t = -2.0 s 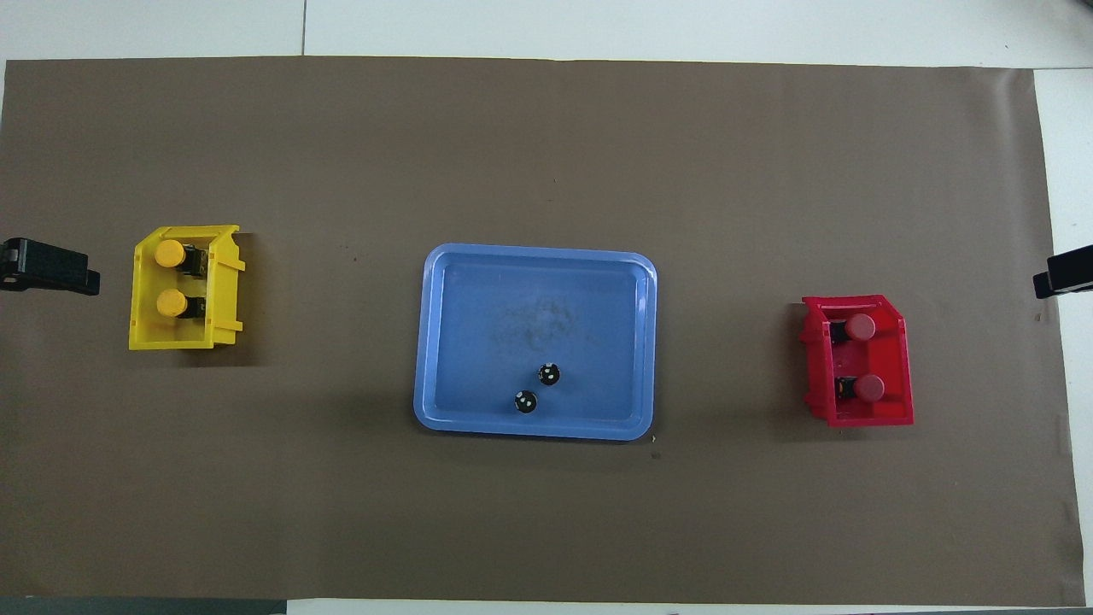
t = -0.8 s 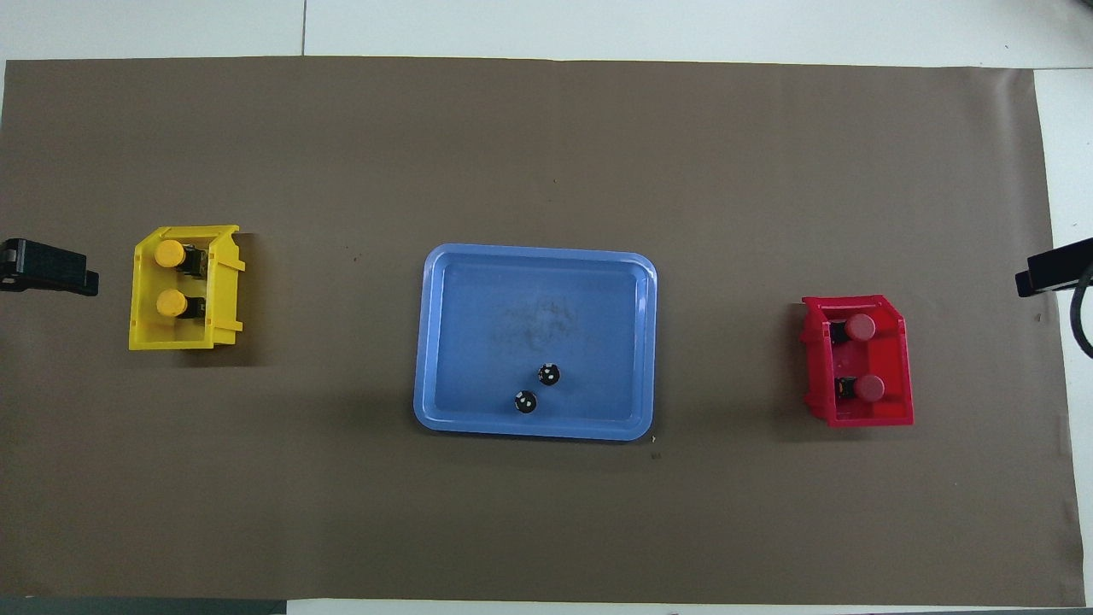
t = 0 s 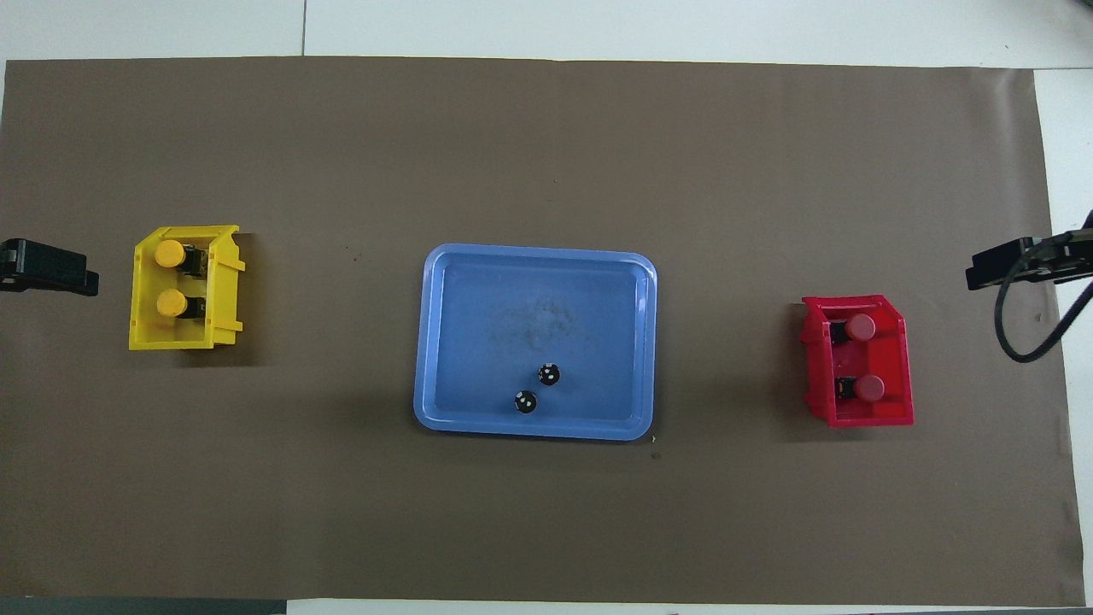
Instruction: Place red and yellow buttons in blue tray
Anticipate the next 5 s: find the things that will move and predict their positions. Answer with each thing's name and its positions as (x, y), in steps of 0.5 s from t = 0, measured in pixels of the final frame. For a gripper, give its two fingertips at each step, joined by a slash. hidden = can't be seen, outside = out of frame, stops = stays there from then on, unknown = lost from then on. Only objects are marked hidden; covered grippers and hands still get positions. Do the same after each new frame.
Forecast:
red push button: (856, 328) (856, 328) (856, 328) (856, 328) (856, 328) (857, 326) (858, 305) (792, 263) (586, 270) hidden hidden
robot's right gripper: (1037, 270)/(958, 277) (927, 286)/(870, 291) (896, 303)/(849, 307) (877, 311)/(835, 316) (874, 320)/(832, 324) (868, 326)/(837, 329) (903, 307)/(873, 310) (810, 256)/(775, 256) (586, 281)/(556, 276) (568, 299)/(541, 295) (573, 307)/(534, 300)

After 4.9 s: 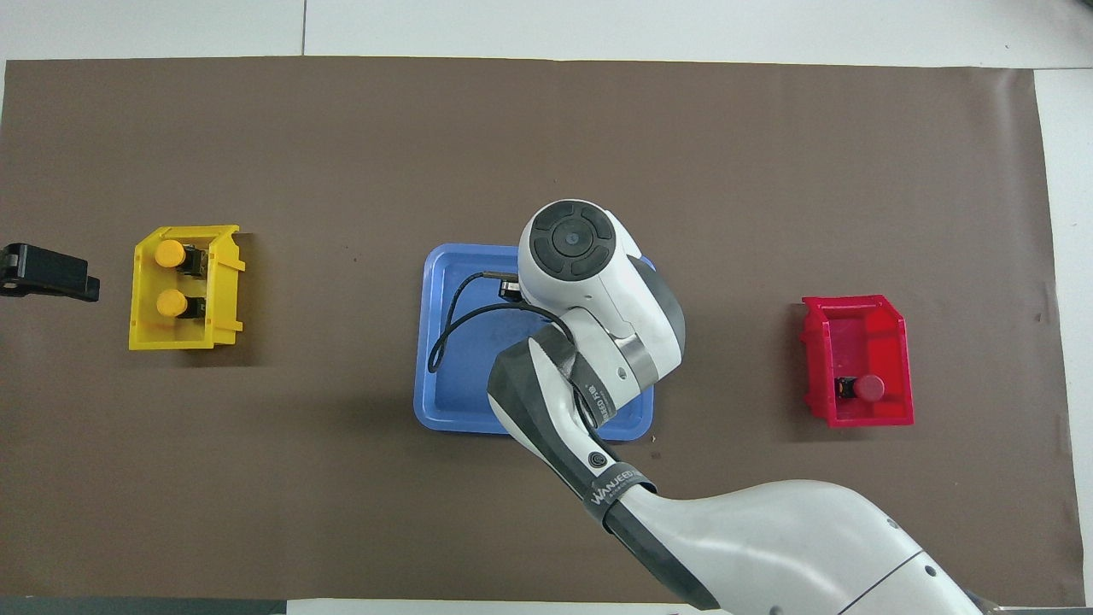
red push button: (862, 388) (862, 388) hidden (862, 388) (862, 388) (862, 388) (862, 388) (862, 388) (844, 372) (797, 332) (749, 291)
yellow push button: (178, 256) (178, 256) (178, 256) (178, 256) (177, 256) (175, 257) (239, 243) (414, 278) (473, 306) (485, 310) (498, 314)
robot's left gripper: (78, 287)/outside (84, 268)/outside (162, 236)/(109, 238) (171, 232)/(124, 235) (181, 244)/(136, 246) (178, 248)/(150, 249) (147, 208)/(113, 211) (442, 275)/(411, 278) (488, 295)/(460, 297) (508, 301)/(473, 306) (328, 251)/(255, 267)
robot's right gripper: (567, 307)/(538, 302) (619, 269)/(560, 258) (847, 298)/(781, 298) (921, 364)/(868, 366) (901, 361)/(855, 365) (894, 364)/(852, 369) (886, 372)/(845, 377) (877, 377)/(847, 381) (883, 374)/(855, 377) (929, 327)/(898, 331) (772, 281)/(739, 281)

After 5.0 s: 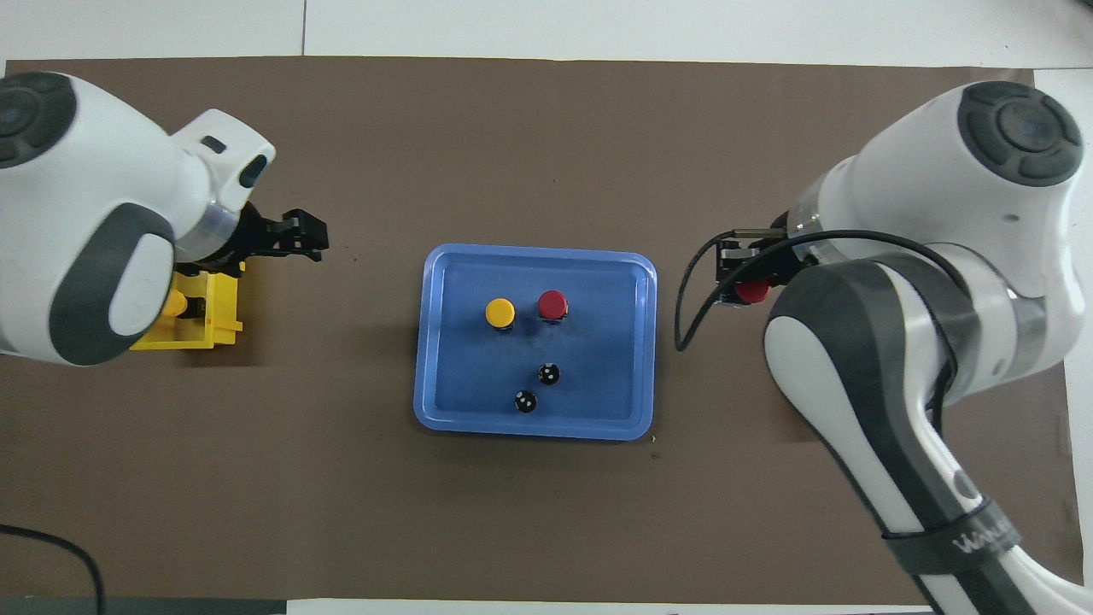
red push button: (746, 289) (690, 297) (633, 305) (608, 310) stops
yellow push button: (178, 304) (178, 304) (178, 304) (208, 301) (262, 296) (316, 291) (404, 309) (443, 312) (454, 311) stops
robot's left gripper: (310, 249)/(235, 264) (182, 255)/(118, 263) (177, 272)/(126, 276) (184, 288)/(137, 291) (183, 294)/(154, 296) (192, 251)/(157, 254) (408, 294)/(379, 297) (447, 298)/(419, 300) (462, 297)/(435, 299) (465, 294)/(403, 299) (343, 273)/(269, 272)
robot's right gripper: (757, 279)/(724, 277) (627, 279)/(598, 276) (626, 299)/(598, 297) (640, 295)/(591, 291) (769, 257)/(690, 248) (968, 276)/(870, 265) outside/(1068, 285) outside/(1059, 288) stops

